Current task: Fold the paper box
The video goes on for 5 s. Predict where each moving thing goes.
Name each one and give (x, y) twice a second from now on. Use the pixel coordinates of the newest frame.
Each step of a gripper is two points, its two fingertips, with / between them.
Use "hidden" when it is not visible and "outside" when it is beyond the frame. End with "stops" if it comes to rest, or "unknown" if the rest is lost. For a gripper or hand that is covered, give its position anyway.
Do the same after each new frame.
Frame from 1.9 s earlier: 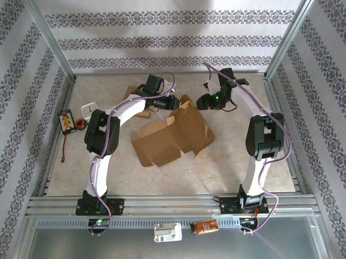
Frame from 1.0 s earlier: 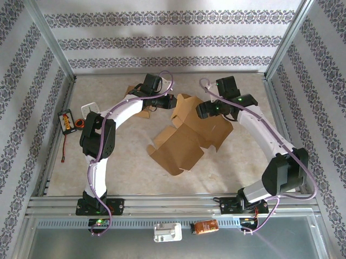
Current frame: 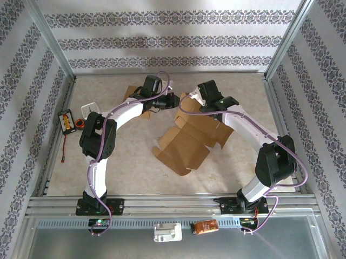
brown cardboard box with flaps: (194, 134) (201, 145) (201, 145) (202, 144) (197, 142) (201, 134) (202, 132) (202, 131) (203, 131) (205, 133) (206, 139)
robot's left gripper: (180, 103)/(181, 103) (177, 112)/(177, 112) (177, 112)/(177, 112) (178, 111)/(178, 111) (178, 109)/(178, 109) (159, 105)/(165, 106) (168, 109)/(174, 113) (176, 111)/(182, 116) (180, 113)/(180, 113) (184, 119)/(184, 119) (190, 129)/(190, 129)
robot's right gripper: (211, 103)/(213, 100) (203, 111)/(208, 105) (196, 122)/(212, 118) (202, 111)/(213, 100) (209, 111)/(209, 111) (212, 102)/(212, 102) (210, 103)/(210, 103) (210, 102)/(210, 102) (212, 99)/(212, 99) (213, 98)/(213, 98) (214, 105)/(214, 105)

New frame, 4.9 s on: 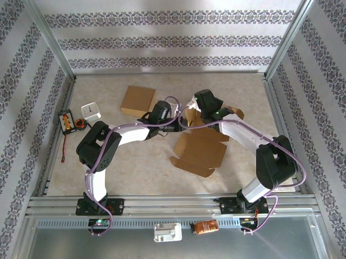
brown cardboard box with flaps: (205, 138) (209, 144) (207, 148) (206, 151) (204, 153) (203, 155) (203, 155) (203, 155) (203, 155) (201, 153) (194, 147)
robot's left gripper: (189, 125)/(189, 125) (188, 134)/(188, 134) (191, 138)/(191, 138) (192, 137)/(192, 137) (192, 136)/(192, 136) (201, 144)/(204, 147) (192, 139)/(199, 150) (189, 119)/(193, 129) (197, 127)/(198, 136) (201, 129)/(202, 134) (205, 127)/(205, 127)
robot's right gripper: (213, 103)/(213, 103) (212, 115)/(214, 113) (205, 128)/(217, 114) (216, 116)/(228, 119) (216, 128)/(224, 132) (216, 128)/(223, 133) (215, 128)/(222, 133) (215, 128)/(223, 133) (213, 127)/(221, 132) stops

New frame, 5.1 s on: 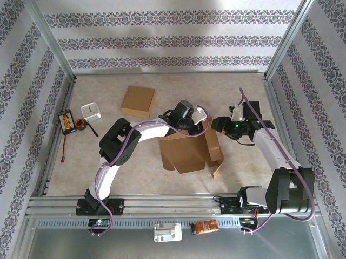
brown cardboard box with flaps: (192, 146) (193, 143) (194, 139) (195, 137) (195, 136) (195, 135) (198, 132) (199, 131) (199, 132) (201, 129) (199, 126)
robot's left gripper: (204, 125)/(206, 128) (204, 122)/(206, 124) (187, 116)/(189, 118) (177, 117)/(187, 122) (169, 105)/(180, 107) (181, 104)/(191, 103) (185, 107)/(191, 106) (182, 109)/(188, 107) stops
robot's right gripper: (211, 126)/(220, 131) (211, 126)/(220, 131) (218, 111)/(227, 119) (217, 110)/(226, 120) (209, 111)/(221, 121) (207, 111)/(218, 120) (206, 109)/(213, 115) (205, 106)/(216, 113) (213, 125)/(223, 131) (210, 114)/(220, 121) (209, 119)/(218, 125)

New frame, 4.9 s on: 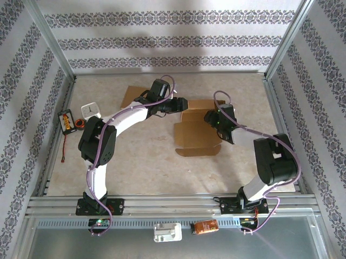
brown cardboard box with flaps: (200, 127) (198, 124) (201, 121) (202, 118) (199, 117) (198, 117) (198, 117) (194, 117) stops
robot's left gripper: (181, 108)/(188, 107) (179, 101)/(186, 100) (178, 101)/(185, 99) (177, 101)/(185, 99) (174, 102)/(184, 98) (173, 102)/(184, 98) (173, 102)/(184, 99) (172, 102)/(183, 98) (171, 101)/(181, 98) stops
robot's right gripper: (209, 116)/(217, 121) (203, 119)/(213, 125) (208, 110)/(218, 117) (209, 101)/(216, 106) (206, 100)/(211, 104) (207, 101)/(215, 106) (205, 101)/(210, 106) (203, 105)/(205, 106) (193, 107)/(195, 108) (198, 105)/(208, 107) (212, 103)/(228, 102)

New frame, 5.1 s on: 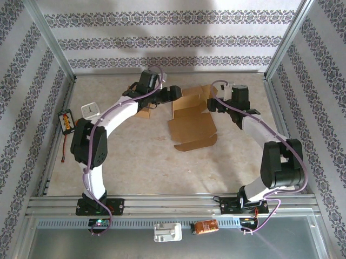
brown cardboard box with flaps: (194, 117) (194, 117) (194, 117) (194, 117) (193, 117) (192, 119) (190, 121) (189, 122) (189, 122) stops
robot's left gripper: (168, 98)/(180, 94) (163, 99)/(177, 99) (177, 110)/(191, 115) (179, 129)/(191, 134) (181, 129)/(193, 134) (183, 132)/(190, 135) (192, 135)/(197, 136) (195, 138)/(196, 139) (196, 137)/(198, 137) stops
robot's right gripper: (211, 101)/(227, 100) (210, 95)/(220, 93) (214, 99)/(216, 99) (208, 104)/(221, 103) (213, 96)/(214, 96) (212, 103)/(213, 103) (214, 111)/(214, 111) (214, 113)/(214, 113) (211, 113)/(212, 113) (213, 114)/(214, 114) (210, 114)/(212, 115)

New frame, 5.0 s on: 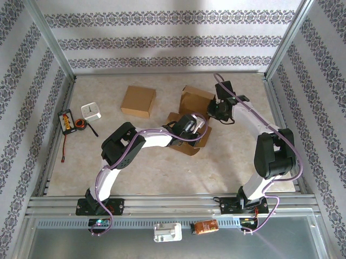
brown cardboard box with flaps: (191, 120) (189, 123) (189, 125) (190, 126) (192, 127) (194, 127) (195, 128) (196, 129) (198, 129) (201, 131) (186, 143)
robot's left gripper: (198, 137)/(199, 138) (194, 137)/(198, 139) (172, 95)/(179, 95) (173, 99)/(181, 96) (174, 101)/(181, 98) (175, 101)/(182, 99) (175, 101)/(182, 99) (176, 102)/(182, 100) (176, 102)/(183, 101) (175, 102)/(182, 101) (156, 101)/(166, 99)
robot's right gripper: (210, 114)/(212, 115) (211, 119)/(213, 119) (211, 118)/(212, 119) (209, 119)/(209, 119) (203, 115)/(205, 117) (196, 113)/(207, 118) (217, 107)/(231, 108) (210, 117)/(219, 110) (201, 109)/(208, 102) (203, 104)/(204, 103) (194, 116)/(195, 116)

